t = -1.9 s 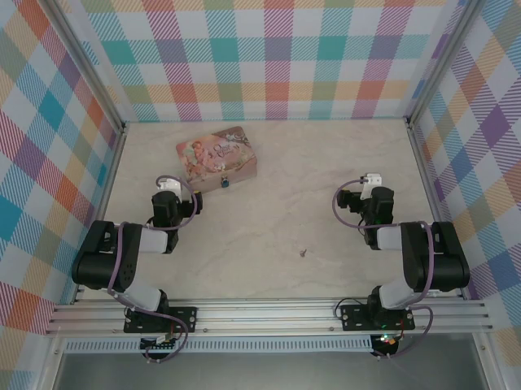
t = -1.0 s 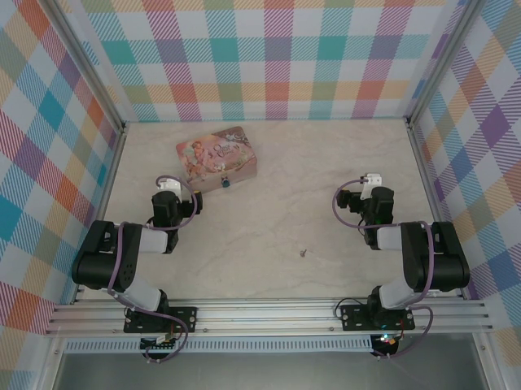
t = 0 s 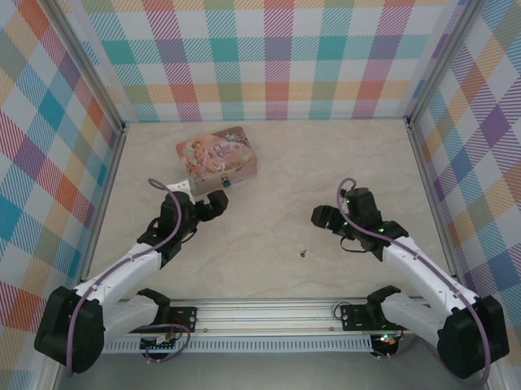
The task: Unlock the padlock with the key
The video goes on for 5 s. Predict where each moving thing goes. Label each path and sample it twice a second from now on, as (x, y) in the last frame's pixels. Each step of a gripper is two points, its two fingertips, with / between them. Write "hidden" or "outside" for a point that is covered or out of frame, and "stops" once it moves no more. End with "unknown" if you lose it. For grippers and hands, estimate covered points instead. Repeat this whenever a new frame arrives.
robot's right gripper: (315, 215)/(333, 221) (296, 237)/(310, 240) (298, 249)/(311, 251) (299, 252)/(309, 254) (306, 256)/(314, 257) (308, 251)/(320, 253) (308, 255)/(317, 257) (311, 256)/(317, 258) (312, 257)/(314, 257) (313, 258)/(317, 259) (310, 259)/(321, 260)

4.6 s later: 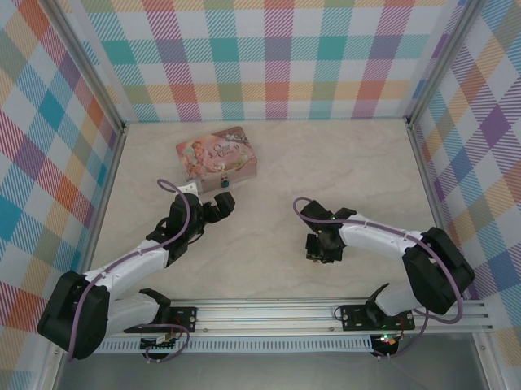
robot's left gripper: (207, 205)/(230, 196) (207, 205)/(230, 196) (207, 205)/(229, 196) (207, 205)/(229, 196) (210, 201)/(232, 194) (249, 188)/(262, 188) (268, 190)/(277, 192) (273, 191)/(274, 191) (272, 191)/(272, 191) (275, 194)/(275, 194) (276, 195)/(276, 195)
robot's right gripper: (313, 257)/(320, 258) (310, 260)/(320, 261) (314, 262)/(319, 262) (314, 261)/(315, 261) (307, 246)/(307, 246) (283, 206)/(283, 206) (277, 200)/(277, 200) (275, 202)/(275, 202) (282, 203)/(289, 202) (278, 209)/(282, 206) (274, 205)/(276, 203)

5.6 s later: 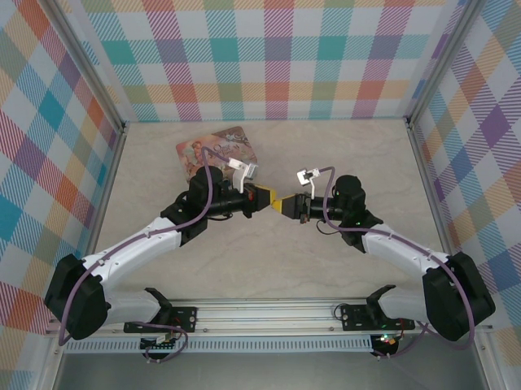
pink illustrated tin box: (217, 160) (217, 160) (217, 160) (217, 160) (221, 161) (237, 172) (256, 188) (266, 195) (269, 195) stops
small blue padlock: hidden hidden (225, 183) (225, 183) (227, 185) (230, 189) hidden hidden (256, 221) (256, 221) hidden
small metal key: (273, 202) (274, 203) (292, 212) (298, 212) (299, 213) (308, 214) (320, 214) (322, 212) (317, 209) (303, 205) (288, 199)
robot's left gripper: (275, 193)/(275, 194) (263, 187)/(276, 193) (228, 166)/(255, 169) (237, 161)/(263, 166) (242, 157)/(267, 164) (254, 181)/(279, 191) (263, 204)/(287, 215) (281, 209)/(304, 221) (252, 197)/(278, 206) (240, 210)/(259, 210) (246, 212)/(264, 211)
robot's right gripper: (273, 205)/(273, 204) (276, 205)/(276, 205) (292, 215)/(292, 215) (300, 218)/(300, 218) (300, 219)/(300, 219) (308, 220)/(309, 220) (323, 219)/(323, 219) (327, 220)/(327, 220) (319, 214)/(319, 214) (306, 206)/(306, 206) (288, 199)/(288, 199)

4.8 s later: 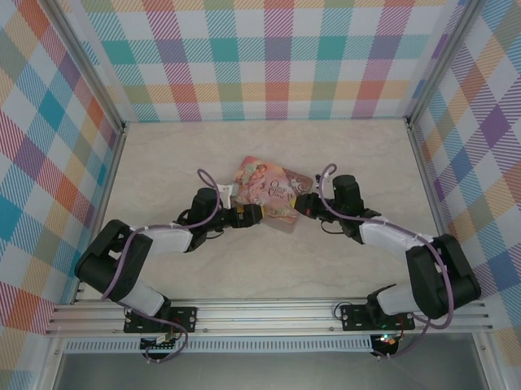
robot's left gripper: (245, 211)/(263, 211) (249, 216)/(266, 214) (256, 216)/(270, 215) (264, 220)/(275, 218) (263, 216)/(272, 214) (263, 214)/(269, 212) (264, 208)/(268, 207) (247, 204)/(259, 201) (249, 209)/(262, 208) (253, 205)/(265, 207) (258, 203)/(267, 207)

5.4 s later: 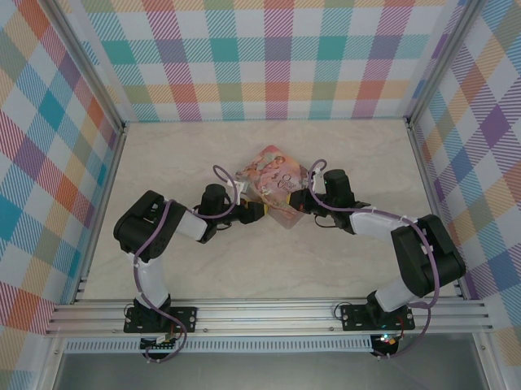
small metal key: (287, 196) (287, 196) (290, 199) hidden hidden hidden hidden hidden hidden (274, 214) (274, 211)
robot's left gripper: (260, 204)/(267, 206) (261, 206)/(265, 207) (265, 208)/(269, 208) (265, 212)/(267, 210) (267, 214)/(269, 212) (268, 215)/(270, 212) (268, 215)/(270, 213) (268, 214)/(270, 212) (267, 212)/(269, 209) stops
robot's right gripper: (287, 200)/(287, 200) (287, 200)/(287, 200) (290, 199)/(290, 199) (287, 219)/(288, 219) (285, 234)/(285, 234) (283, 230)/(283, 230) (280, 226)/(280, 226) (279, 224)/(279, 224) (277, 221)/(277, 221) (277, 217)/(277, 217) (277, 214)/(277, 214)

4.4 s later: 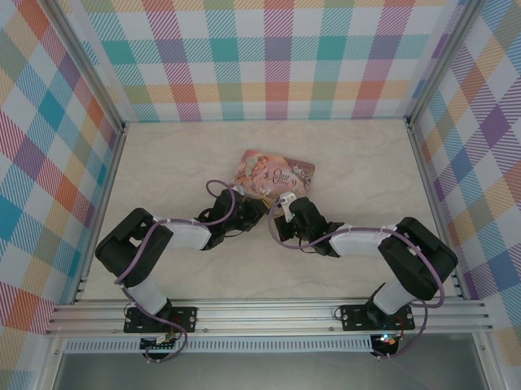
small blue padlock: (269, 211) (268, 209) (268, 208) (268, 209) (269, 213) (272, 218) stops
robot's left gripper: (266, 210)/(268, 208) (265, 209)/(267, 206) (265, 208)/(266, 205) (264, 208)/(266, 206) (265, 213)/(269, 207) (257, 218)/(266, 206) (258, 218)/(264, 209) (263, 223)/(269, 214) (269, 224)/(273, 217) (271, 221)/(272, 219) (271, 220)/(272, 219)
robot's right gripper: (277, 218)/(277, 218) (277, 215)/(277, 215) (275, 214)/(275, 214) (272, 213)/(272, 213) (274, 217)/(274, 217) (278, 222)/(278, 222) (278, 227)/(278, 227) (277, 227)/(277, 227) (275, 227)/(275, 227) (275, 227)/(276, 227) (280, 222)/(289, 223)

